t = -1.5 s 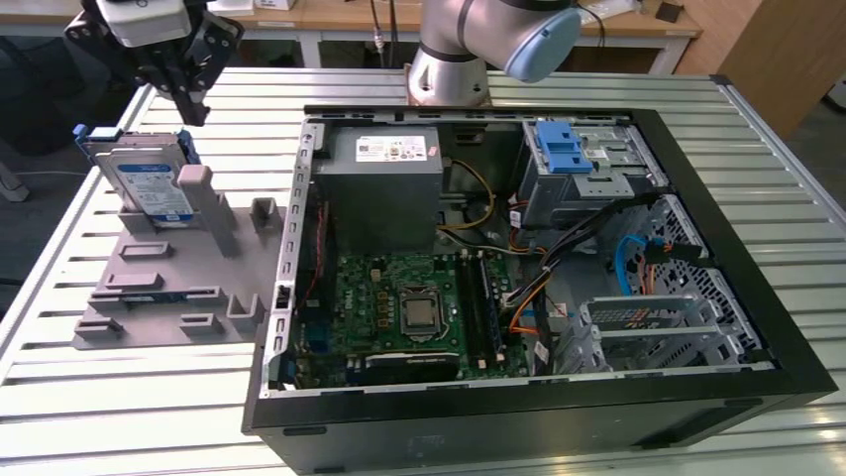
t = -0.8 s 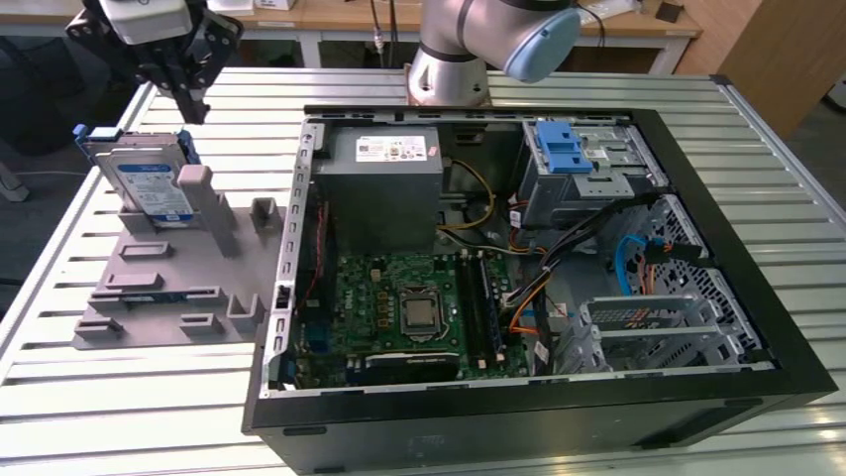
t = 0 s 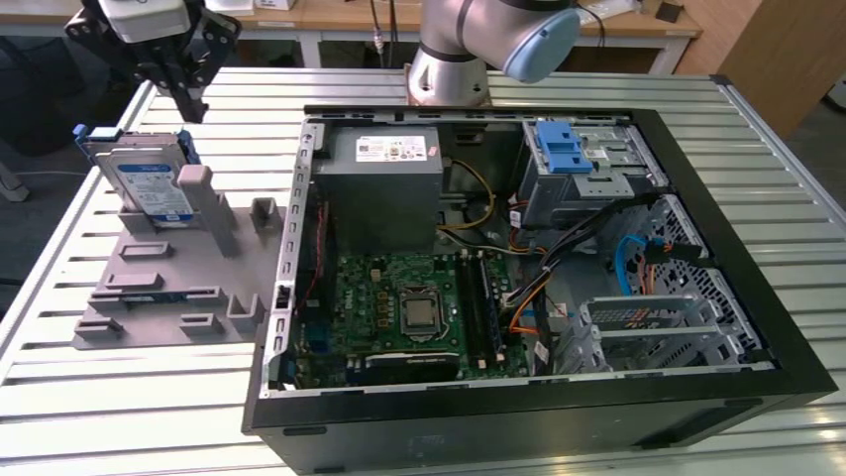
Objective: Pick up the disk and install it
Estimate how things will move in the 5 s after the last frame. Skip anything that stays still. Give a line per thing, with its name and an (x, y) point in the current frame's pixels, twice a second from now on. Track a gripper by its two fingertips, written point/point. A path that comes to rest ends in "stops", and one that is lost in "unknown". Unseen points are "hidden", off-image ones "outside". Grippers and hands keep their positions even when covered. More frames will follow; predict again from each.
gripper: (201, 120)/(200, 120) (200, 119)/(199, 119) (198, 118)/(197, 118) (196, 117)/(196, 117) (194, 116)/(194, 116) (193, 115)/(192, 115) (191, 113)/(190, 113) (189, 112)/(188, 112) (187, 111)/(186, 111) stops

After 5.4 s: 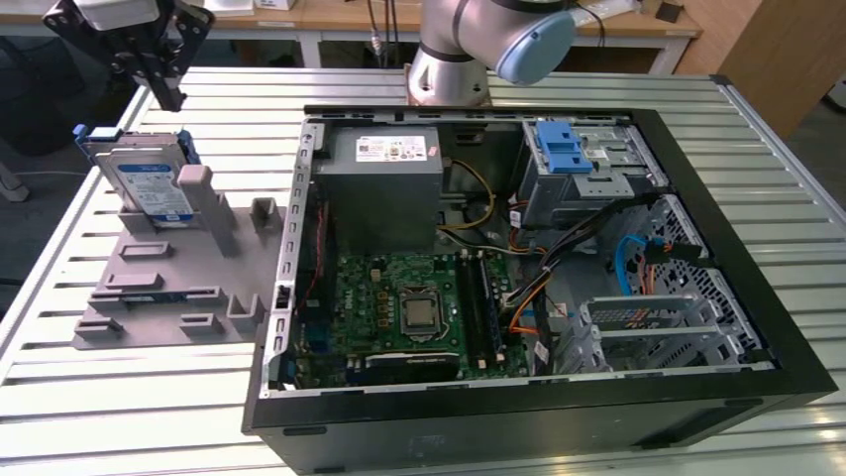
gripper: (179, 110)/(178, 110) (175, 110)/(175, 110) (172, 110)/(171, 110) (168, 109)/(168, 109) (165, 109)/(164, 109) (162, 109)/(161, 109) (159, 109)/(158, 109) (156, 109)/(155, 109) (153, 109)/(152, 109) stops

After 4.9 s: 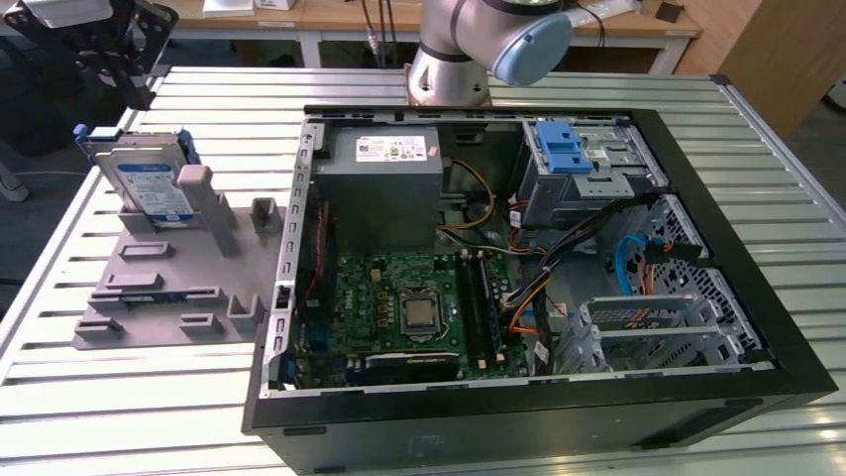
gripper: (147, 109)/(147, 109) (144, 109)/(143, 109) (140, 109)/(140, 109) (137, 108)/(137, 108) (134, 108)/(133, 108) (130, 108)/(129, 108) (125, 109)/(125, 109) (121, 109)/(120, 109) (116, 109)/(116, 109) (112, 109)/(111, 109) (106, 109)/(105, 109)

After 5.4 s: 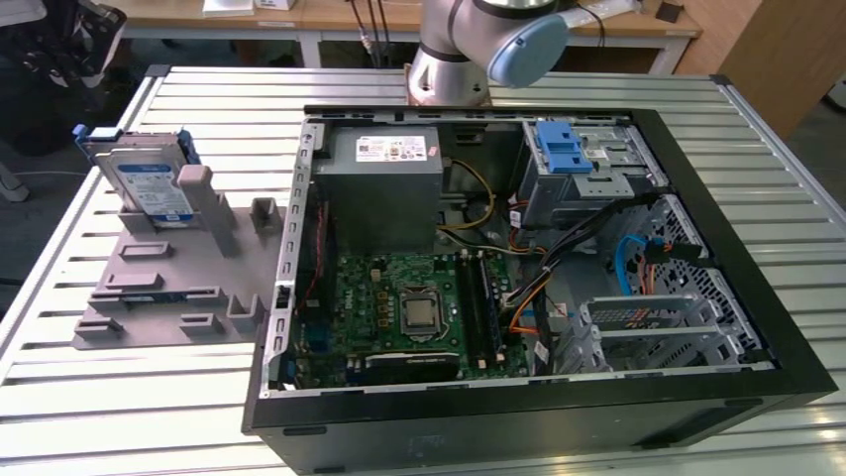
gripper: (102, 110)/(101, 110) (94, 109)/(93, 109) (88, 109)/(87, 109) (85, 109)/(84, 109) stops

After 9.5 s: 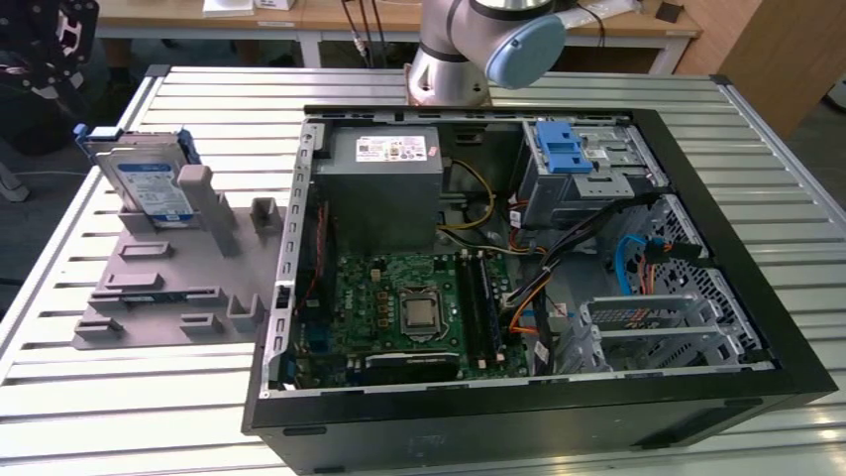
gripper: (82, 116)/(81, 116) (83, 116)/(82, 117) (83, 117)/(83, 118) (84, 119)/(83, 119) (86, 122)/(85, 122) (90, 126)/(89, 126) (95, 125)/(88, 134) (100, 121)/(84, 144) (107, 117)/(87, 146) (110, 117)/(91, 150) (110, 121)/(95, 154)

